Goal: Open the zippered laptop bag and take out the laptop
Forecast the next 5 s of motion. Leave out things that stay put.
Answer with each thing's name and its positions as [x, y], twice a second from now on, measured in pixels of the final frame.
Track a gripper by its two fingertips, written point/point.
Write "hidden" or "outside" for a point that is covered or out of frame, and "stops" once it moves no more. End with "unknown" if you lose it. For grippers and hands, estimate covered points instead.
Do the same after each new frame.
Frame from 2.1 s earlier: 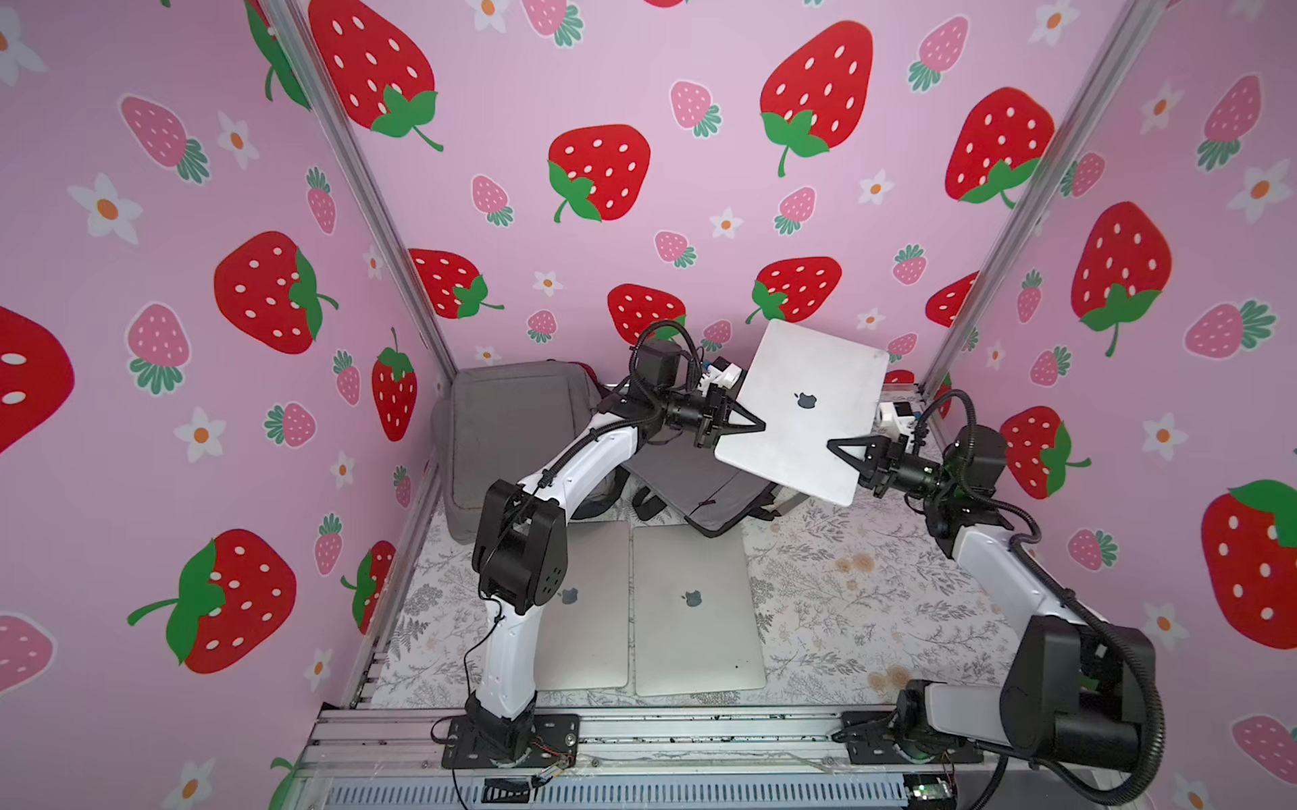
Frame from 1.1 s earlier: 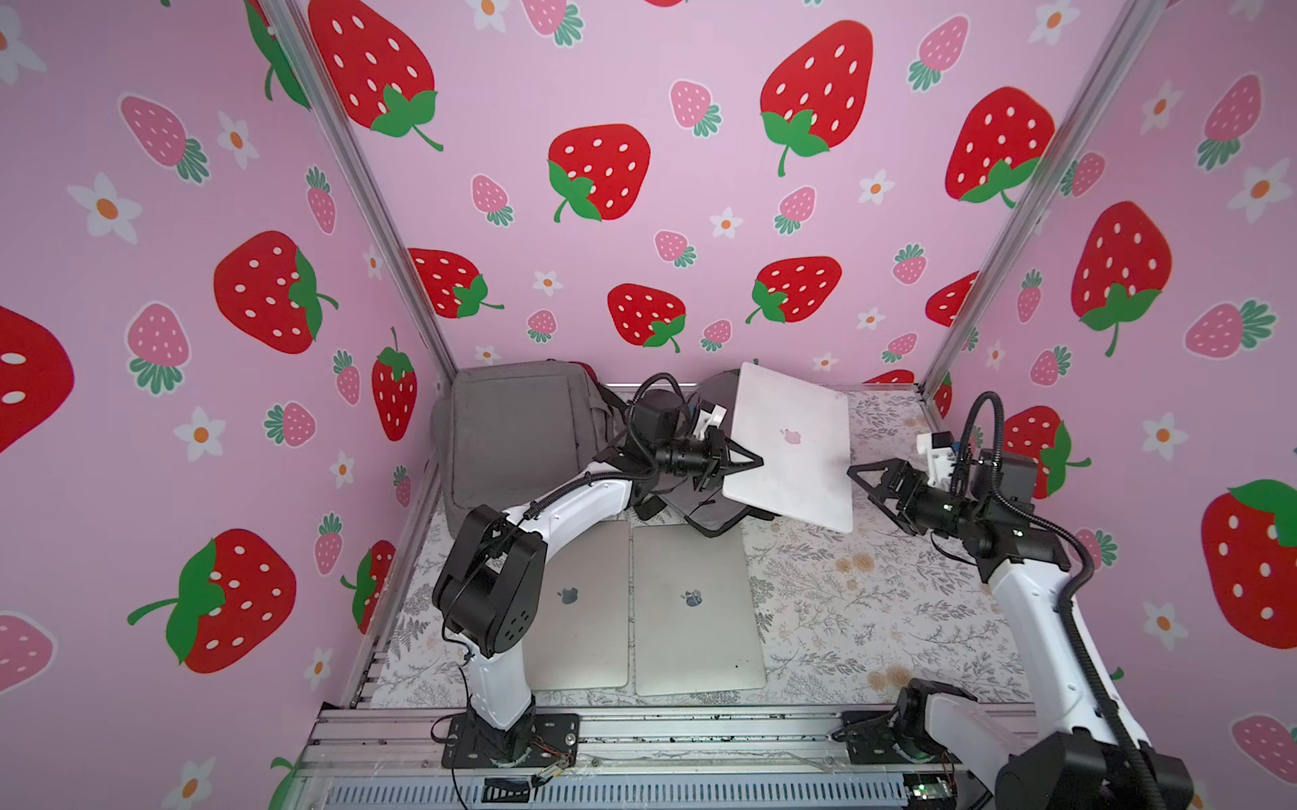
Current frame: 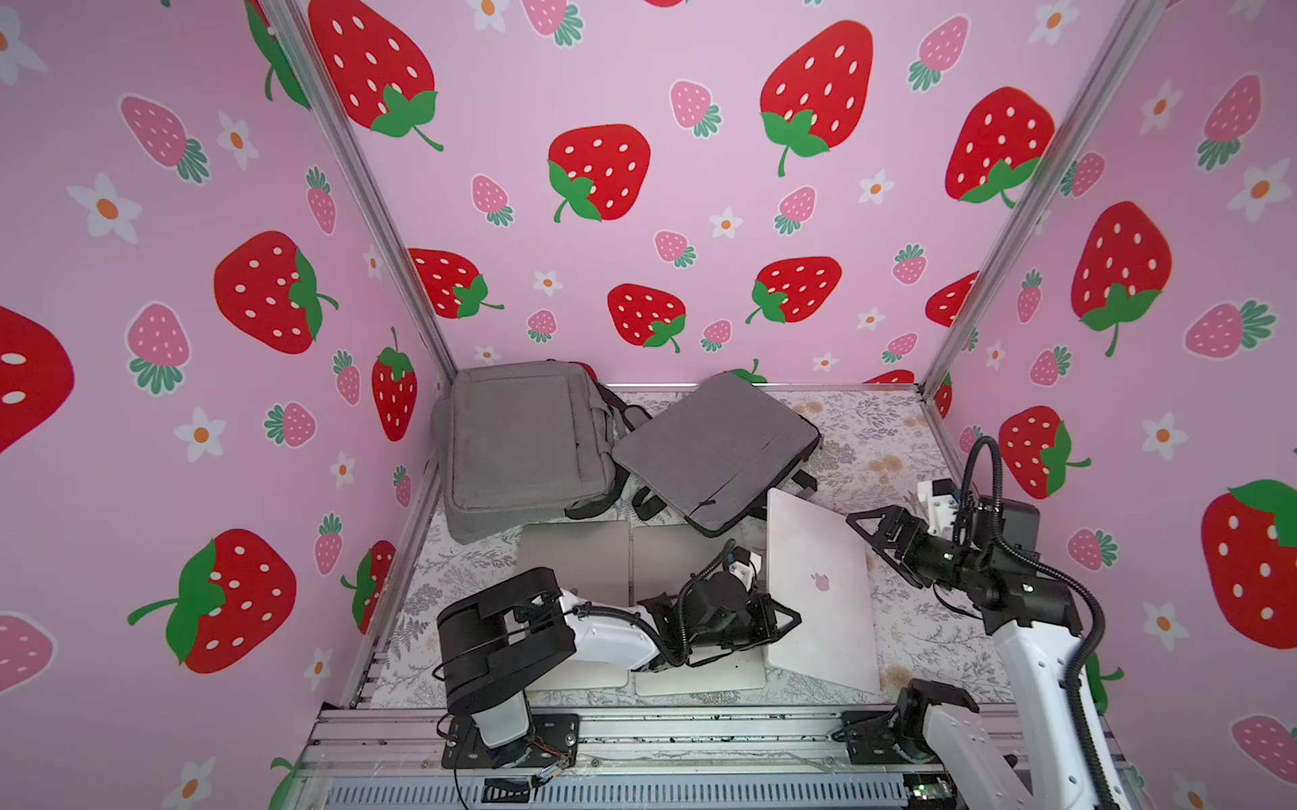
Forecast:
robot's left gripper: [795, 616]/[799, 615] [797, 629]/[801, 627] [799, 639]/[810, 632] [782, 630]/[799, 620] [769, 632]/[787, 623] [764, 632]/[779, 625] [784, 644]/[794, 640] [783, 648]/[800, 641] [760, 630]/[781, 622] [714, 530]/[737, 522] [645, 494]/[666, 482]
robot's right gripper: [850, 517]/[874, 547] [845, 523]/[868, 552] [843, 519]/[865, 548] [841, 517]/[862, 545] [839, 515]/[861, 544] [839, 516]/[859, 544] [839, 515]/[859, 543] [838, 516]/[858, 543] [833, 525]/[854, 553] [805, 514]/[829, 544] [770, 486]/[796, 514]

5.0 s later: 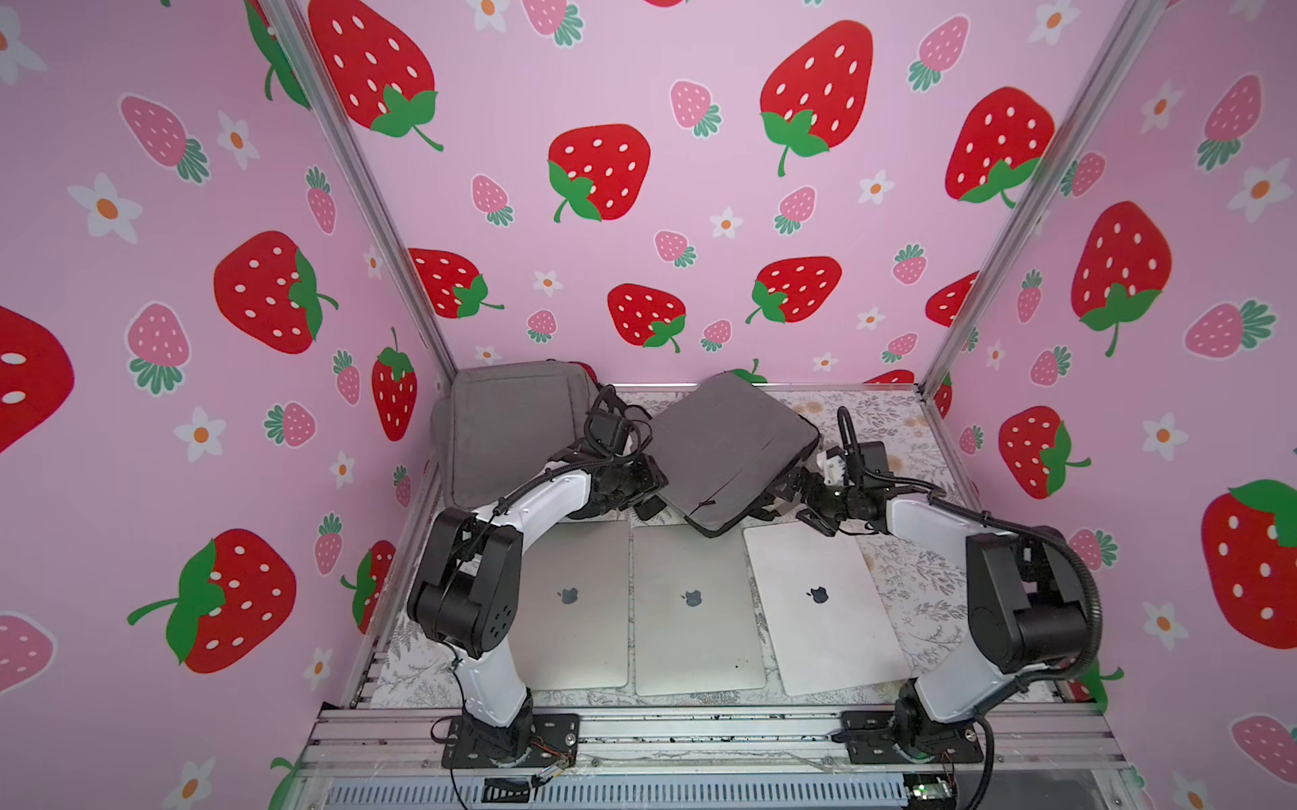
grey laptop bag with black strap: [715, 450] [715, 449] [715, 446] [698, 434] [629, 404] [556, 435] [544, 447] [536, 445] stops
robot's left gripper: [646, 494]/[667, 482] [639, 492]/[660, 479] [657, 480]/[660, 477] [656, 453]/[658, 451] [580, 456]/[582, 454] [533, 506]/[535, 503] [523, 528]/[524, 525] [522, 516]/[522, 514] [518, 502]/[519, 495] [500, 512]/[515, 465] [514, 524]/[563, 509]
robot's right gripper: [771, 487]/[797, 515] [754, 474]/[779, 502] [749, 470]/[762, 491] [743, 467]/[744, 469] [684, 416]/[684, 418] [621, 436]/[623, 438] [618, 407]/[629, 419] [634, 394]/[653, 409] [685, 421]/[712, 436] [789, 466]/[828, 479] [857, 515]/[910, 518]

